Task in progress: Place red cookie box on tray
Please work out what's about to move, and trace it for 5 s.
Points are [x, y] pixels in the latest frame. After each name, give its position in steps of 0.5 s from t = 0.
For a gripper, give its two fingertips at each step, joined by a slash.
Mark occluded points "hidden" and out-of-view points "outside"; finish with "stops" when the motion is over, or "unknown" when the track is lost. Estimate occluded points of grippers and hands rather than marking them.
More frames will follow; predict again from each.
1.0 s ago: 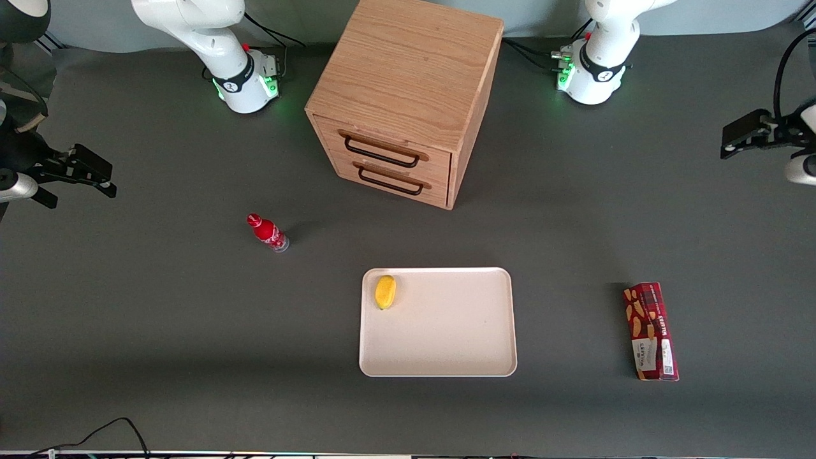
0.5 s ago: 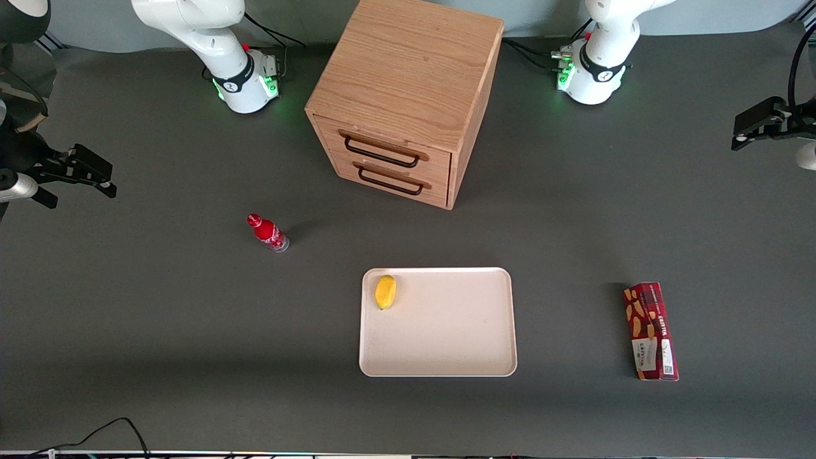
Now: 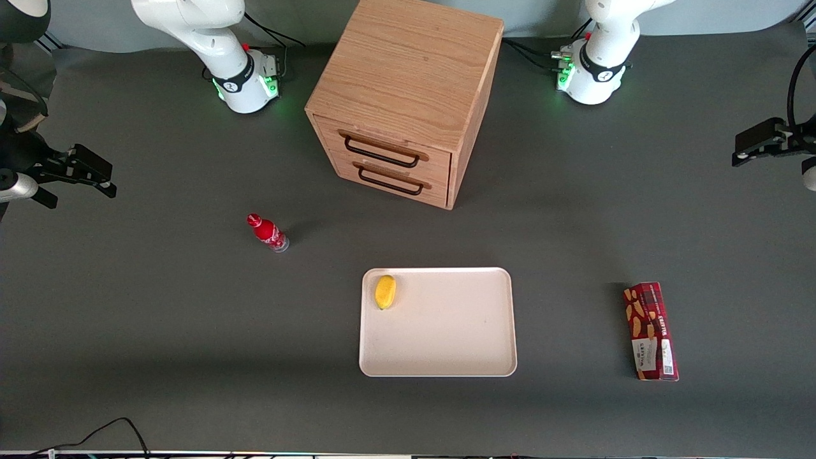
red cookie box: [651, 331] [651, 331] [651, 331] [651, 331] [651, 331] [654, 338] [651, 296] [556, 257] [502, 308] [492, 317] [492, 317]
gripper: [735, 161]/[800, 169] [726, 200]/[786, 208] [699, 285]/[749, 291] [656, 338]/[697, 342] [639, 337]/[670, 339] [654, 348]/[658, 348] [654, 308]/[659, 308] [554, 263]/[559, 262] [500, 316]/[504, 316] [489, 325]/[493, 325] [483, 328]/[504, 327]

